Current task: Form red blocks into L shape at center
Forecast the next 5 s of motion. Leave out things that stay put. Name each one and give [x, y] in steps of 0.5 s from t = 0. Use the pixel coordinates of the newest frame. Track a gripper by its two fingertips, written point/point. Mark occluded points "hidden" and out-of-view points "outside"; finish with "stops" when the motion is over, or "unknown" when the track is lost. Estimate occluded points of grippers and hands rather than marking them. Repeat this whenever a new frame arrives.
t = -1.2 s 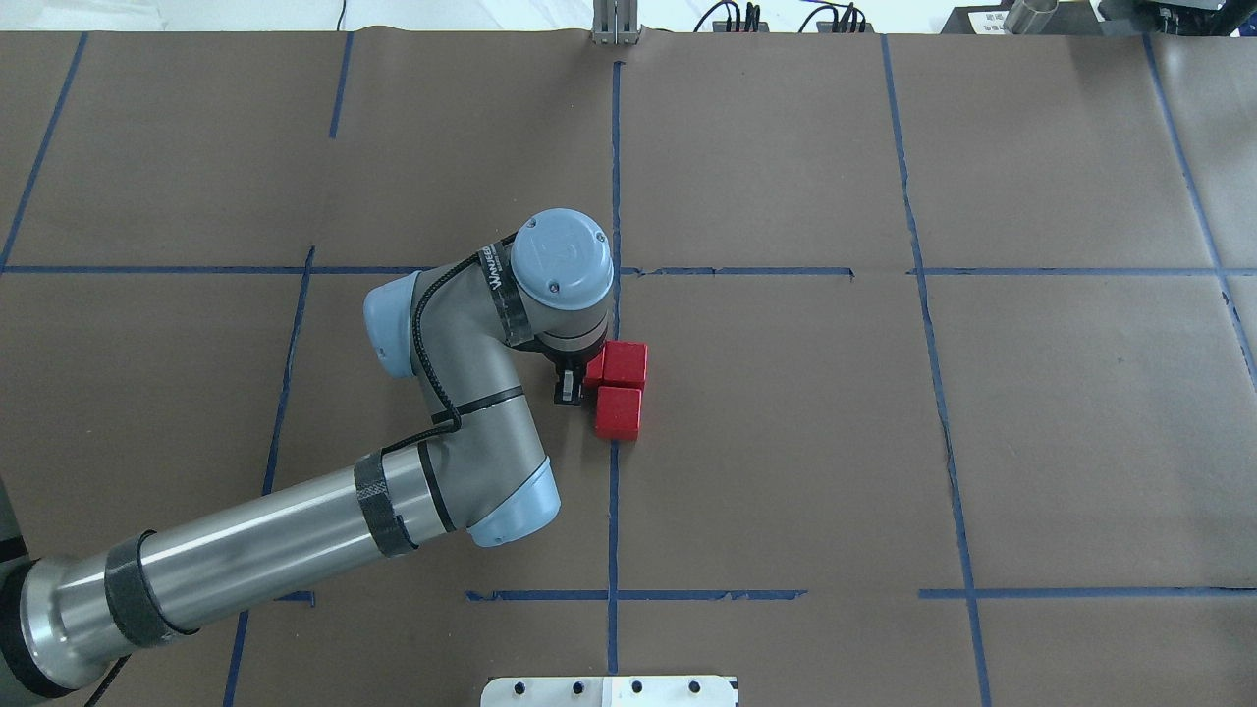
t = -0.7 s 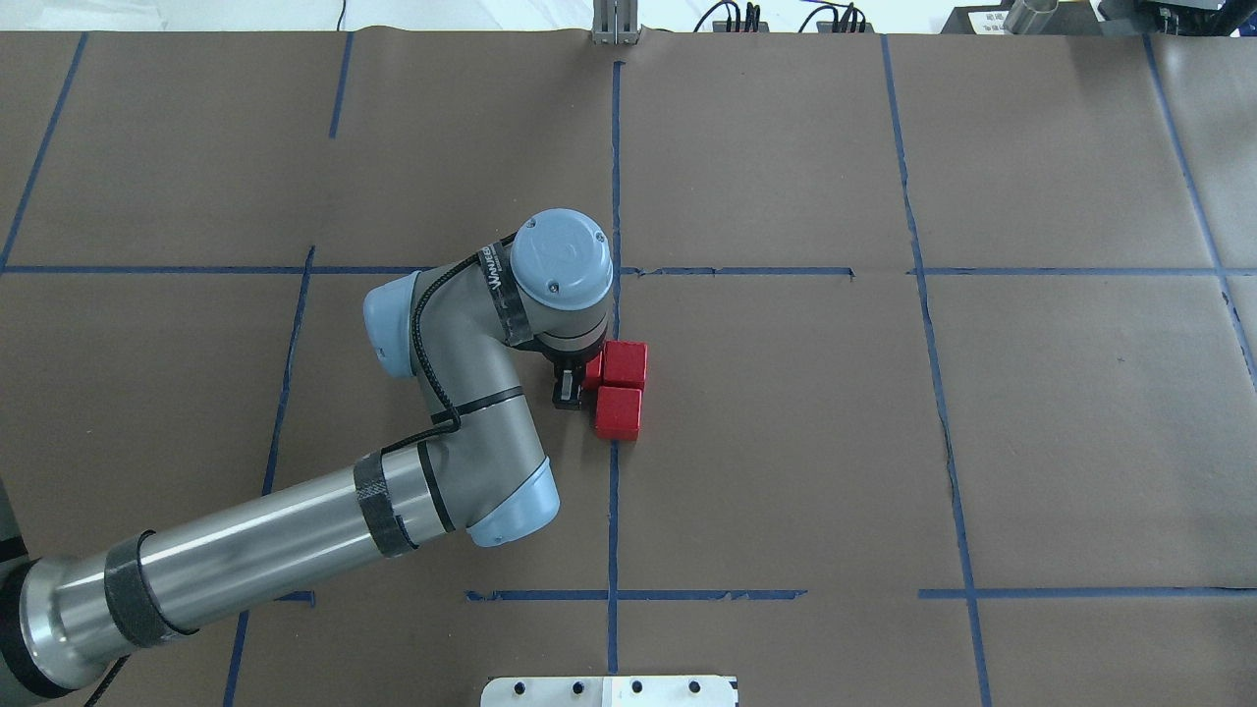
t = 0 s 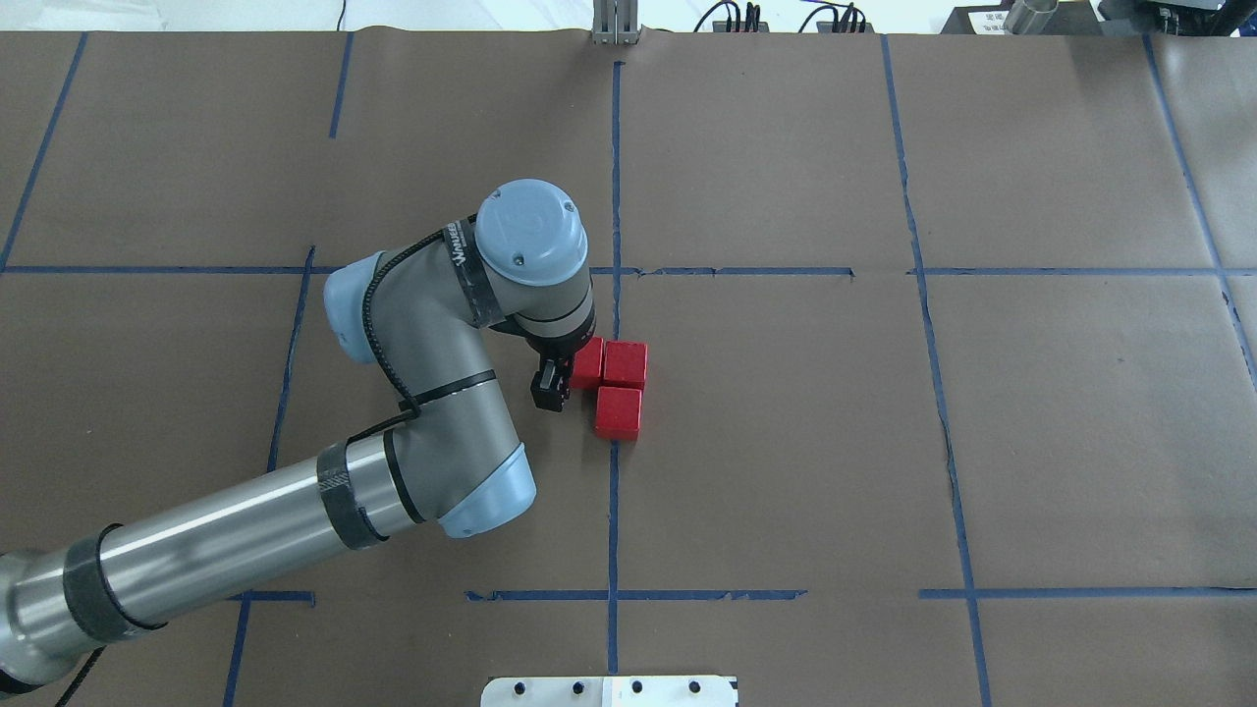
robot's left gripper: [563, 395]/[580, 327] [502, 382]/[548, 317] [396, 367]/[473, 325] [245, 314]/[331, 311] [11, 264]/[94, 287] outside outside outside outside stops

